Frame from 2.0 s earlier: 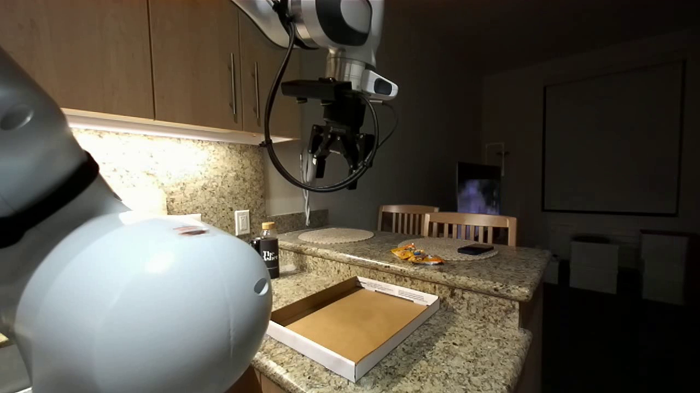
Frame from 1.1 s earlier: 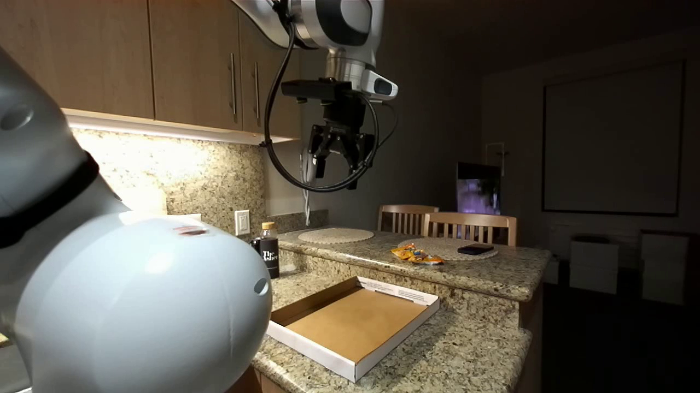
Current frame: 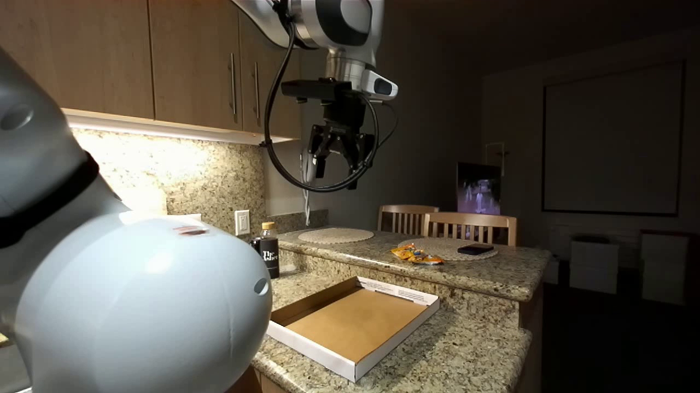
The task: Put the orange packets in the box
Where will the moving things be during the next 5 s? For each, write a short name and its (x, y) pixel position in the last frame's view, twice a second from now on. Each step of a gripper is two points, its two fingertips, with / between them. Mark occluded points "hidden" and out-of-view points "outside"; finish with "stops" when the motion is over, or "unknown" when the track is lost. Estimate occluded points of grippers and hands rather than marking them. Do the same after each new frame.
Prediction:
gripper: (350, 189)/(321, 179) (350, 189)/(321, 179) (350, 189)/(321, 179) (350, 189)/(321, 179) (350, 189)/(321, 179) (351, 189)/(321, 179) (349, 189)/(329, 176) (366, 201)/(352, 186) (367, 202)/(353, 187) (388, 208)/(377, 190) (400, 230)/(391, 212)

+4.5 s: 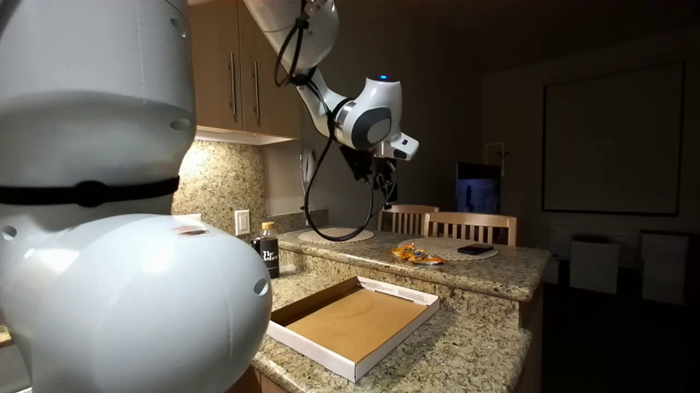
gripper: (387, 208)/(376, 190) (399, 229)/(390, 211) (401, 242)/(395, 223) (395, 265)/(390, 246) (396, 258)/(390, 239) (405, 251)/(400, 231) (409, 253)/(403, 234) (405, 257)/(400, 238) (405, 259)/(400, 240) (405, 259)/(400, 244) (406, 257)/(404, 251)

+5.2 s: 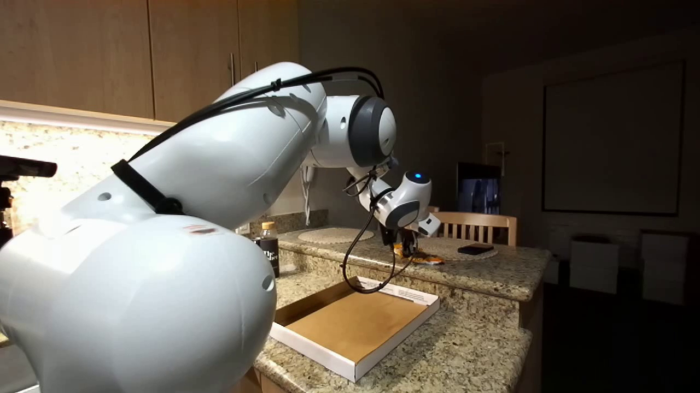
gripper: (405, 255)/(405, 253) (405, 255)/(405, 254) (419, 251)/(417, 241) (421, 256)/(419, 237) (409, 267)/(410, 247) (408, 267)/(409, 254) (409, 263)/(409, 259) (414, 262)/(415, 257) (416, 261)/(416, 246) (417, 261)/(417, 242) (416, 262)/(416, 249)

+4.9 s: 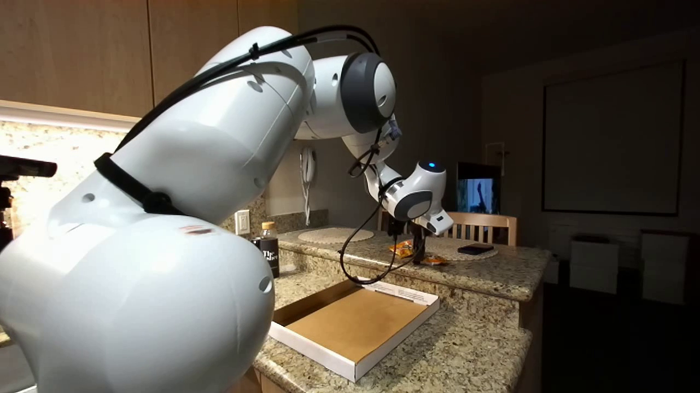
orange snack packet: (432, 261) (433, 260) (433, 259) (430, 253) (416, 248) (382, 259) (369, 281) (358, 304) (349, 324) stops
gripper: (416, 262)/(416, 246) (416, 262)/(416, 255) (417, 259)/(417, 259) (418, 252)/(418, 251) (409, 246)/(409, 245) (382, 254)/(382, 252) (364, 268)/(364, 266) (341, 295)/(341, 294) (338, 300)/(338, 291) (345, 277)/(345, 256) (367, 241)/(366, 217)

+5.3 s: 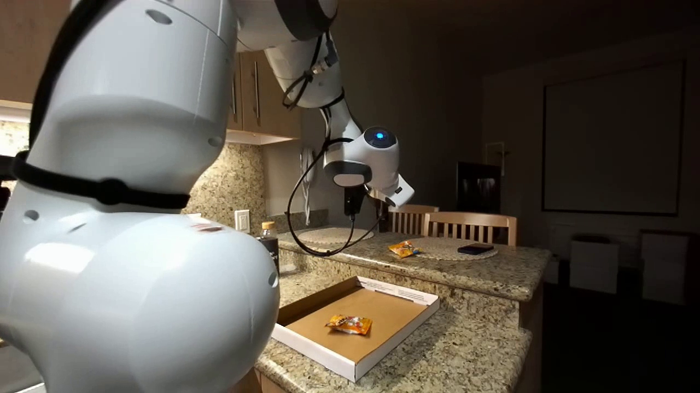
gripper: (382, 231)/(381, 207) (388, 240)/(383, 219) (387, 244)/(382, 223) (383, 248)/(376, 229) (404, 247)/(398, 228) (416, 247)/(411, 229) (410, 251)/(405, 233) (407, 254)/(405, 238) (411, 254)/(412, 239) stops

